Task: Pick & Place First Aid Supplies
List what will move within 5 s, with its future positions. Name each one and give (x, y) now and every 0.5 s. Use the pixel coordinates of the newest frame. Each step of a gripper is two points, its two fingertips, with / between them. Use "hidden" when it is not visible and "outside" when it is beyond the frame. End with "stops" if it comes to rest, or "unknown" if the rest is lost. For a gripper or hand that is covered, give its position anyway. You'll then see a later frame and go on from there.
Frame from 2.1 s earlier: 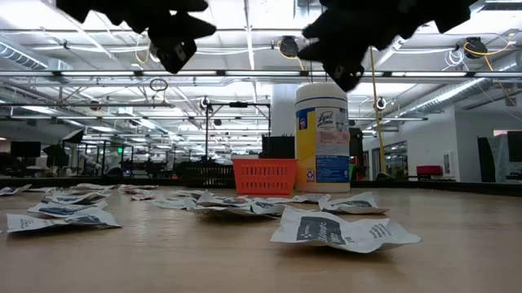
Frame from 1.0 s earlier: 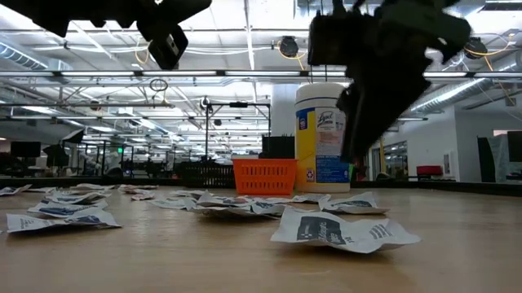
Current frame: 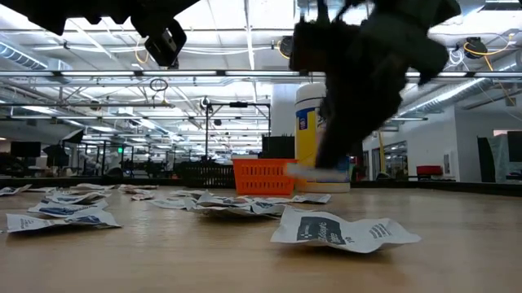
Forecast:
white antiseptic wipe packet: (316, 173) (259, 86) (234, 67) (219, 52) (213, 54) (208, 61) (167, 115) (165, 129) (193, 140) (205, 157) (204, 168)
robot's left gripper: outside (216, 7)/outside (210, 70)/(212, 48) (217, 52)/(218, 28) (212, 60)/(214, 37) (210, 48)/(210, 48) (171, 115)/(171, 115) (173, 123)/(173, 123) (196, 139)/(196, 139) (206, 159)/(206, 159) (206, 168)/(210, 167)
robot's right gripper: (309, 170)/(309, 170) (257, 87)/(257, 87) (232, 61)/(232, 61) (222, 47)/(222, 47) (223, 48)/(223, 48) (219, 41)/(220, 42) (282, 66)/(281, 70) (292, 71)/(290, 74) stops

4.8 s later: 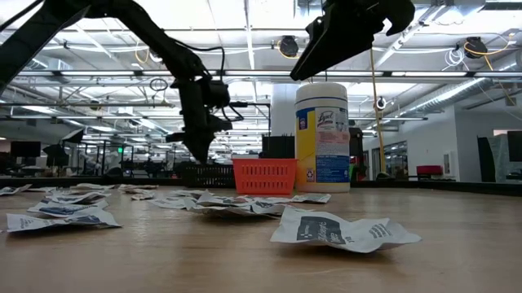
white antiseptic wipe packet: (311, 199) (311, 199) (311, 199) (311, 199) (311, 199) (308, 196) (272, 116) (241, 36) (243, 22) (238, 14) (223, 49)
robot's left gripper: (206, 168)/(206, 168) (211, 156)/(220, 153) (226, 105)/(232, 93) (209, 43)/(204, 18) (204, 30)/outside (202, 22)/outside (203, 22)/outside (215, 15)/outside (234, 8)/outside (242, 18)/outside outside
robot's right gripper: (294, 74)/(291, 75) (295, 74)/(291, 76) (298, 78)/(294, 79) (308, 94)/(305, 103) (306, 181)/(306, 179) (307, 206)/(307, 204) (277, 131)/(277, 131) (242, 37)/(242, 37) (243, 17)/(243, 17) (237, 3)/(237, 4) outside

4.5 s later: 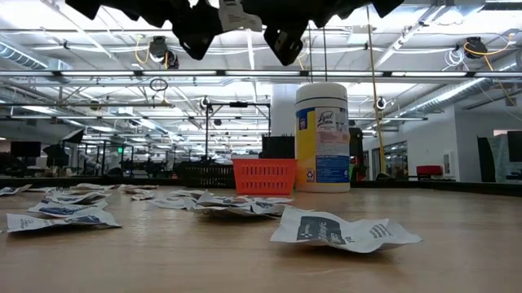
white antiseptic wipe packet: (238, 14) (223, 49) (208, 84) (193, 119) (179, 128) (191, 136) (201, 154) hidden hidden hidden hidden
robot's left gripper: (242, 18)/outside outside (240, 40)/(240, 40) (197, 116)/(197, 116) (176, 125)/(176, 125) (193, 135)/(193, 135) (199, 153)/(199, 153) (198, 163)/(204, 162) (218, 134)/(227, 127) (231, 81)/(237, 61) (207, 33)/outside
robot's right gripper: (237, 3)/(237, 4) outside (255, 21)/(252, 41) (263, 19)/(259, 45) (263, 19)/(259, 44) (262, 21)/(258, 46) (264, 23)/(259, 47) (264, 23)/(259, 47) (281, 31)/(275, 57) (317, 10)/(299, 42) (306, 47)/(307, 75)

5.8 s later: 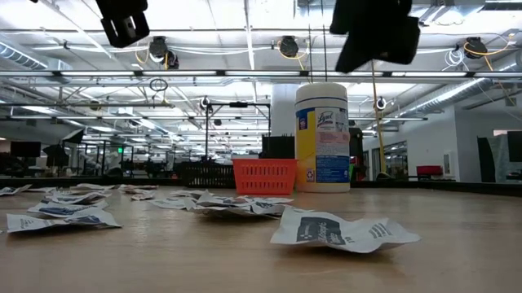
white antiseptic wipe packet: (343, 231) (345, 230) (350, 223) (332, 174) (283, 31) (256, 2) (231, 18) (205, 52) (179, 85) (133, 114) (126, 127)
robot's left gripper: outside outside outside outside outside (196, 2)/outside (238, 0)/outside outside (195, 69)/(196, 69) (145, 111)/(145, 111) (132, 124)/(132, 124)
robot's right gripper: (329, 29)/(337, 66) (354, 183)/(352, 198) (347, 233)/(343, 230) (327, 203)/(327, 203) (271, 8)/(271, 8) outside (246, 7)/(246, 7) outside (256, 11)/(261, 26) outside/(255, 20) outside/(248, 11)

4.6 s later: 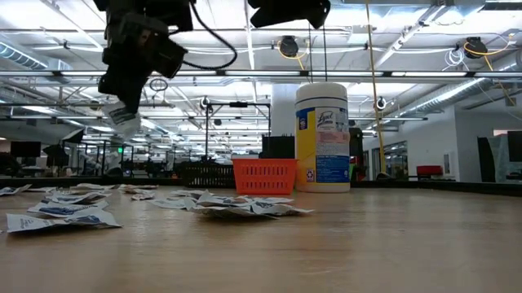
white antiseptic wipe packet: (122, 120) (126, 129) (111, 138) (144, 145) (178, 152) (205, 158) hidden hidden hidden hidden hidden
robot's left gripper: (136, 116)/(136, 116) (135, 127)/(135, 127) (119, 135)/(119, 135) (172, 142)/(172, 142) (200, 144)/(200, 144) (210, 154)/(210, 154) (206, 151)/(215, 149) (212, 120)/(220, 116) (226, 106)/(228, 100) (196, 134)/(189, 127) (139, 146)/(122, 138)
robot's right gripper: outside/(253, 18) outside/(248, 11) outside/(246, 12) (270, 11)/(270, 23) (300, 38)/(297, 44) (304, 46)/(300, 52) (306, 44)/(301, 51) (291, 25)/(288, 34) outside outside outside

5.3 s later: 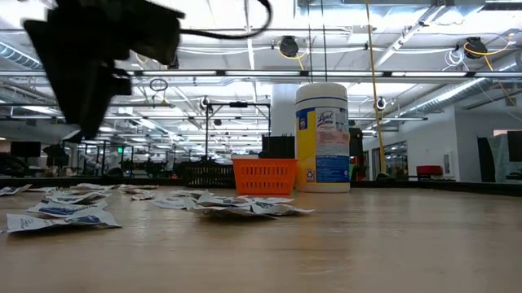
white antiseptic wipe packet: (277, 209) (277, 209) (277, 209) (277, 209) (281, 212) (272, 165) (277, 66) (275, 17) (269, 3) (259, 13) (238, 44)
robot's left gripper: (91, 141)/(76, 127) (41, 115)/(26, 84) (29, 101)/(11, 64) (28, 99)/(8, 59) (25, 98)/(4, 57) (28, 98)/(8, 57) (114, 55)/outside (206, 10)/outside (229, 8)/outside (239, 4)/outside outside
robot's right gripper: outside outside (285, 108)/(284, 123) (272, 177)/(275, 175) (266, 214)/(268, 210) (273, 195)/(273, 195) (270, 44)/(270, 44) (270, 4)/(270, 4) outside outside outside

